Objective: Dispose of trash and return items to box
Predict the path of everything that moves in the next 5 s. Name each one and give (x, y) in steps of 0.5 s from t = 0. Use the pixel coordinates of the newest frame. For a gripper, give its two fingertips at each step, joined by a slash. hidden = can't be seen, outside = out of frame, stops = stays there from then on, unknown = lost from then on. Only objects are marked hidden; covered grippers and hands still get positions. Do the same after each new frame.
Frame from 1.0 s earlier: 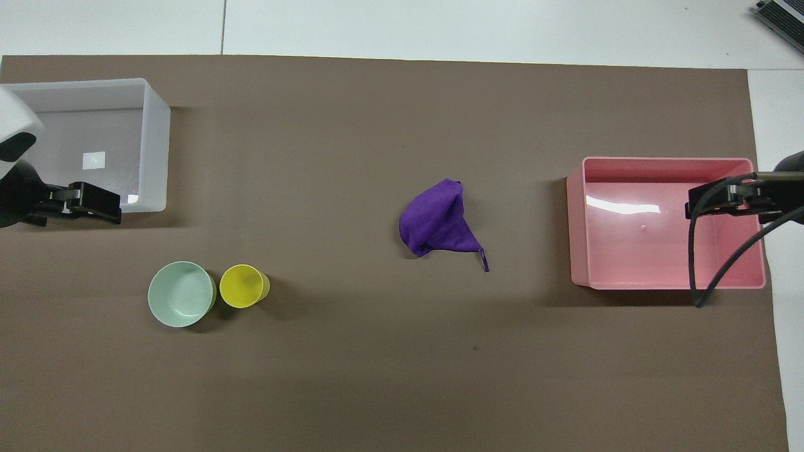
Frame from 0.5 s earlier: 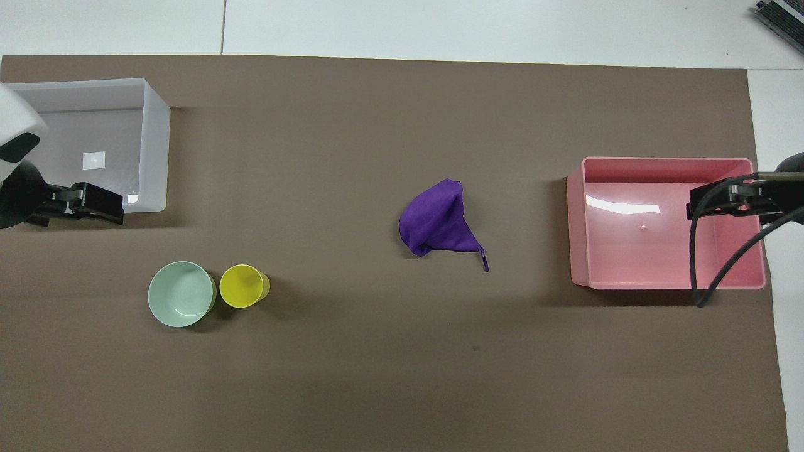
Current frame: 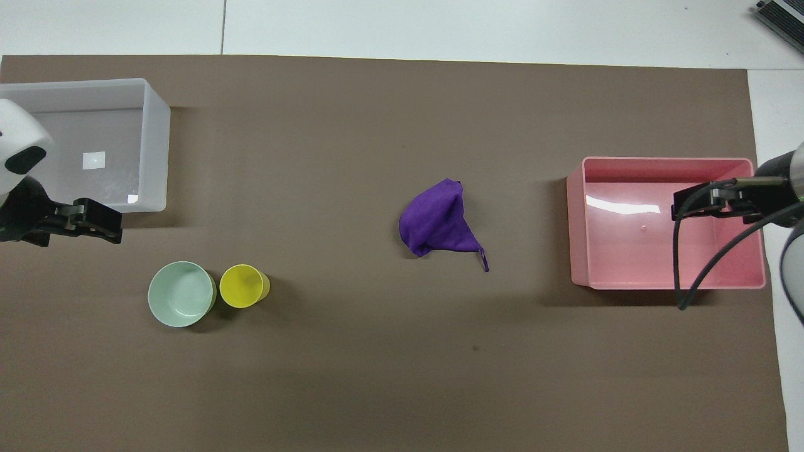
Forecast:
light green bowl: (181, 294) (181, 294) (181, 294) (181, 294) (156, 277) (84, 225) (73, 167) (82, 148) (100, 148) stops
purple cloth: (440, 222) (440, 222) (440, 222) (440, 222) (442, 220) (473, 214) (583, 196) (668, 196) (668, 224) (641, 235) (638, 236)
robot's left gripper: (110, 235)/(41, 238) (160, 261)/(108, 262) (162, 288)/(118, 286) (169, 296)/(145, 295) (140, 280)/(139, 280) (38, 221)/(37, 221) (28, 151)/(27, 151) (61, 155)/(59, 155) (73, 153)/(52, 160) (78, 173)/(29, 184) (203, 245)/(156, 245)
robot's right gripper: (743, 216)/(676, 213) (609, 194)/(552, 191) (490, 191)/(443, 189) (452, 209)/(411, 208) (440, 217)/(431, 216) (459, 201)/(455, 200) (580, 186)/(575, 184) (695, 182)/(690, 182) (678, 217)/(673, 218) (658, 222)/(643, 223) (692, 203)/(642, 204)

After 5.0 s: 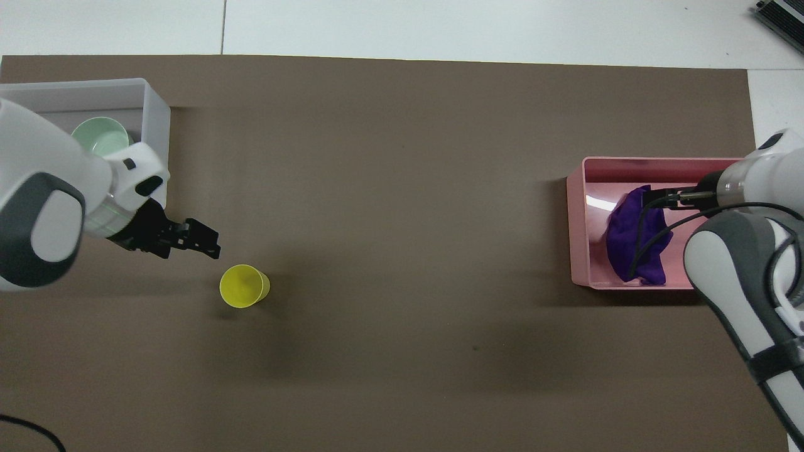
yellow cup: (244, 286) (244, 286) (239, 286) (146, 222) (87, 166) (93, 141) (101, 139) stops
robot's left gripper: (211, 250)/(164, 251) (247, 294)/(211, 293) (224, 287)/(222, 287) (120, 223)/(118, 223) (44, 158)/(43, 158) (69, 143)/(68, 143) (81, 140)/(53, 147) (57, 144)/(1, 151) (64, 178)/outside (115, 236)/(45, 232) (87, 223)/(15, 223)
robot's right gripper: (695, 202)/(644, 202) (660, 201)/(605, 191) (717, 200)/(652, 186) (778, 216)/(706, 207) (775, 216)/(703, 212) (782, 217)/(711, 216) (773, 215)/(703, 214) stops

